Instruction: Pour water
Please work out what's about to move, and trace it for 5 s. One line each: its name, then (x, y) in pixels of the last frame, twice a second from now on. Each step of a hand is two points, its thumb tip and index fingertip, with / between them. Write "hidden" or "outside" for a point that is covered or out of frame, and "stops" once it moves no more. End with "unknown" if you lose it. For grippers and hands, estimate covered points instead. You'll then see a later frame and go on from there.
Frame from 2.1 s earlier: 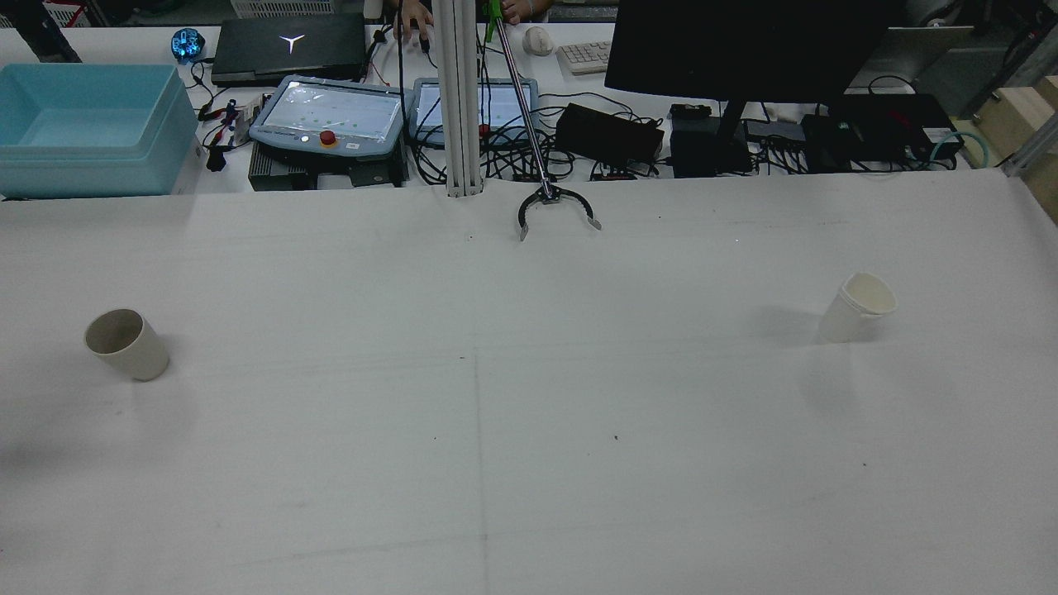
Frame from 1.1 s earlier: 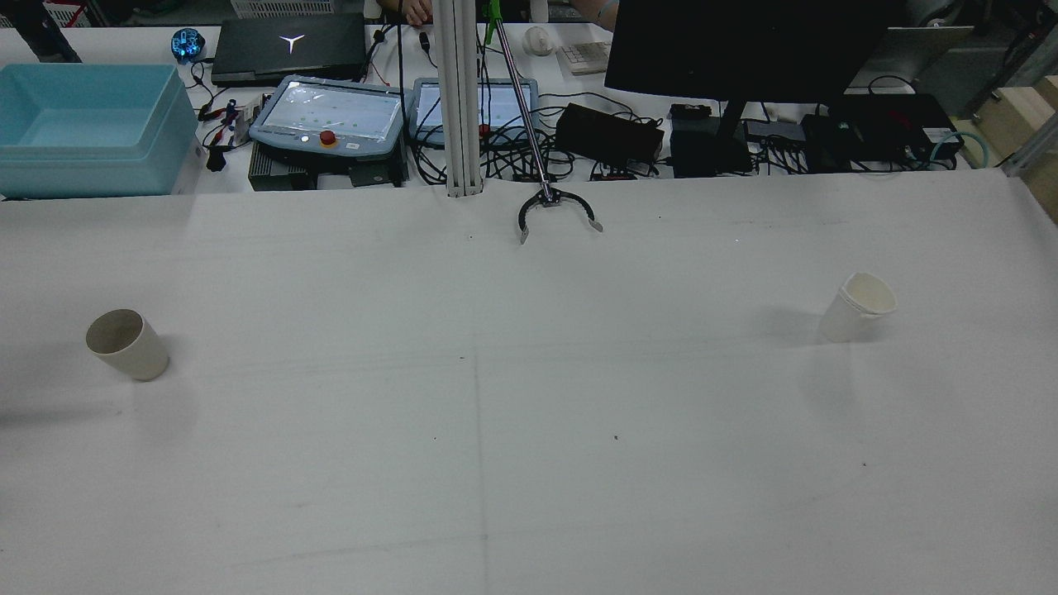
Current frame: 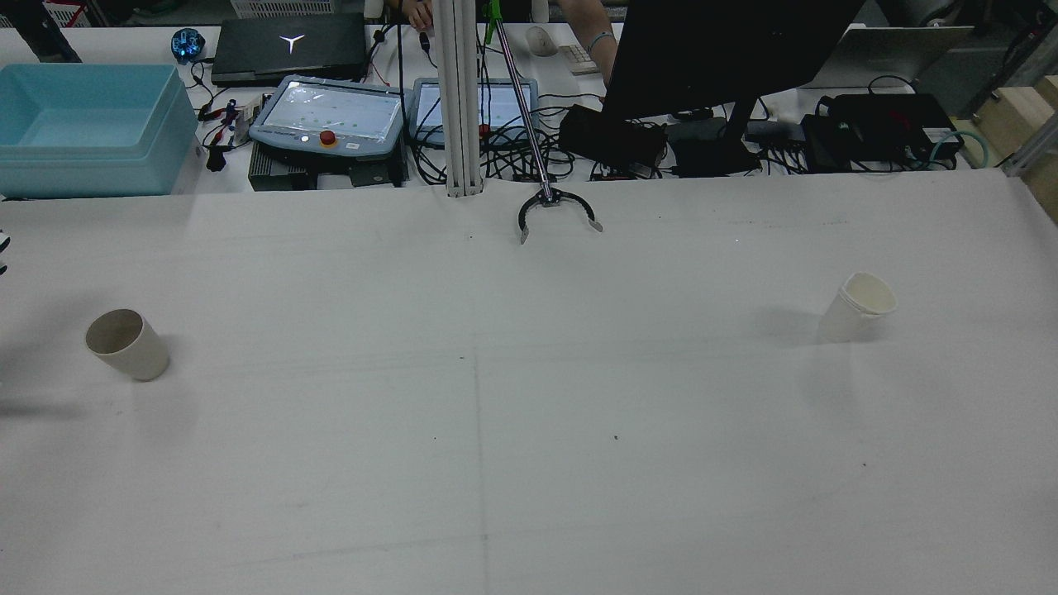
left robot hand: outside (55, 400)/(60, 258) (113, 401)/(122, 265) (129, 396)/(143, 270) (128, 397)/(144, 274) (132, 395)/(150, 276) (141, 392)/(158, 273) (147, 390)/(164, 272) (154, 393)/(173, 276) (174, 405)/(197, 289) (172, 405)/(195, 289)
human hand on the right: (607, 79)/(617, 91) (602, 56)/(615, 61) (625, 32)/(638, 41) (627, 26)/(639, 36) (630, 27)/(643, 36) (630, 28)/(643, 36) (629, 26)/(642, 34) outside outside outside outside

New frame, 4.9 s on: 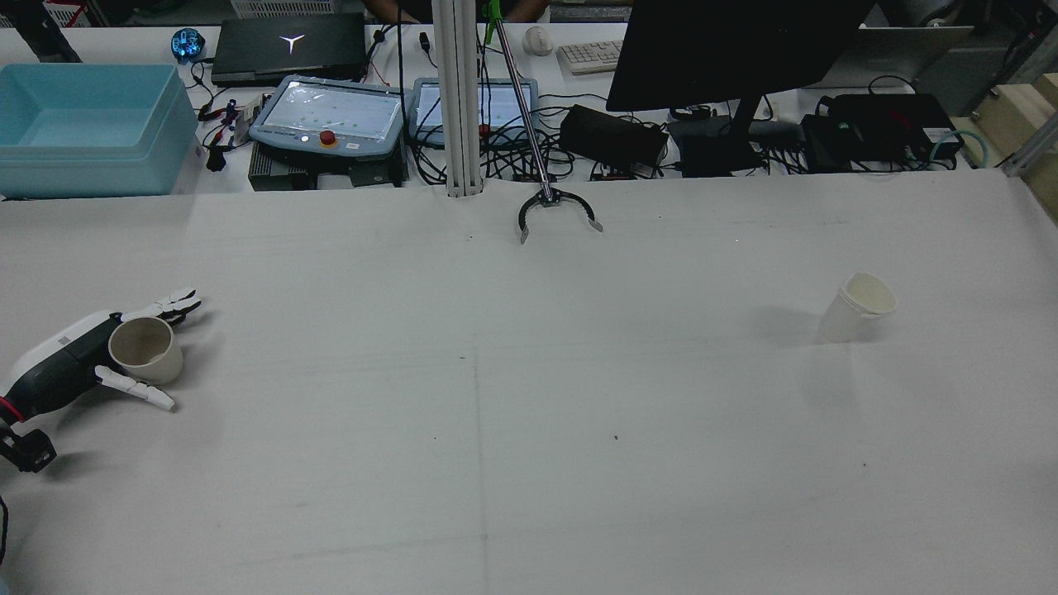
beige paper cup: (145, 350) (143, 350) (138, 352) (125, 349) (111, 346) (97, 343) (82, 334) (67, 324) (54, 323) (44, 330) (33, 338)
left robot hand: (172, 405)/(195, 289) (170, 405)/(193, 291) (167, 405)/(193, 295) (159, 395)/(187, 298) (150, 385)/(179, 300) (141, 374)/(172, 302) (122, 370)/(160, 290) (102, 367)/(147, 274) (85, 369)/(135, 270) (73, 377)/(124, 278) (61, 384)/(112, 287)
right robot hand: outside outside outside outside outside outside outside outside (942, 231)/(947, 139) (935, 255)/(947, 163) (928, 280)/(947, 187)

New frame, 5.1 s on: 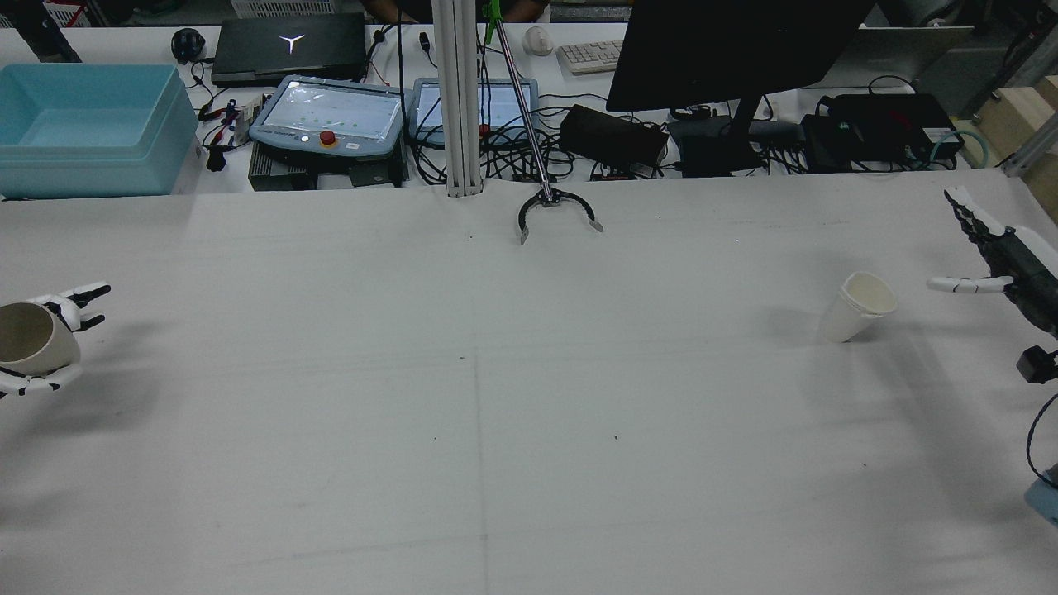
beige paper cup: (31, 339) (27, 342) (25, 344) (24, 345) (23, 347) (24, 347) (49, 341) (168, 319) (317, 317) (445, 374) (470, 381)
white paper cup: (856, 307) (856, 307) (856, 307) (856, 307) (855, 306) (863, 316) (886, 310) (924, 248) (873, 174) (810, 148) (735, 199)
left robot hand: (60, 385)/(111, 288) (55, 389)/(107, 291) (53, 390)/(105, 293) (52, 391)/(103, 293) (51, 393)/(103, 294) (52, 393)/(105, 296) (75, 388)/(129, 292) (188, 368)/(252, 283) (329, 369)/(395, 291) (448, 425)/(511, 347) (472, 432)/(534, 355)
right robot hand: (927, 283)/(947, 190) (897, 298)/(913, 208) (860, 322)/(874, 233) (837, 333)/(852, 247) (825, 334)/(840, 251) (840, 334)/(843, 258) (865, 328)/(848, 249) (896, 265)/(879, 190) (843, 195)/(827, 117) (779, 172)/(762, 96) (731, 226)/(684, 125)

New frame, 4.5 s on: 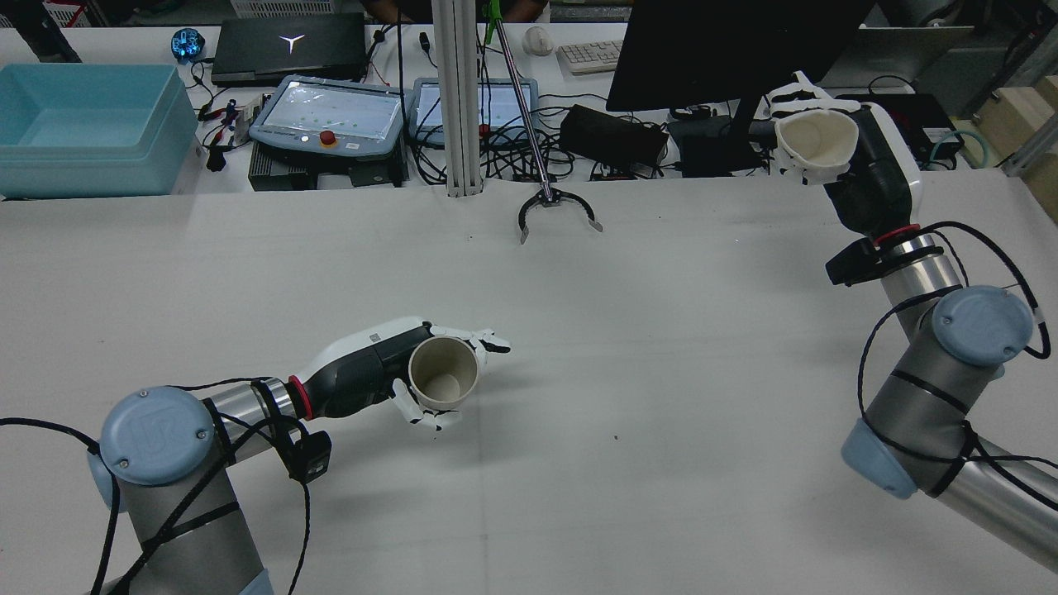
beige paper cup: (443, 374) (469, 381) (493, 387) (506, 386) (497, 379) (445, 351) (373, 327) (300, 302) (256, 316) (241, 318) (226, 324)
white paper cup: (815, 145) (739, 195) (667, 241) (625, 254) (640, 257) (732, 234) (771, 269) (809, 305) (797, 337) (791, 340) (778, 334)
left robot hand: (446, 425)/(509, 347) (470, 432)/(533, 354) (492, 438)/(555, 361) (503, 439)/(568, 362) (495, 431)/(560, 353) (448, 403)/(511, 323) (379, 379)/(443, 299) (310, 355)/(376, 274) (269, 367)/(334, 285) (255, 369)/(321, 286) (241, 374)/(304, 292)
right robot hand: (782, 169)/(767, 94) (734, 223)/(689, 123) (688, 271)/(614, 151) (663, 277)/(568, 165) (664, 281)/(583, 164) (704, 267)/(691, 155) (744, 299)/(731, 209) (783, 330)/(771, 263) (767, 355)/(766, 291) (763, 359)/(791, 273) (786, 315)/(825, 219)

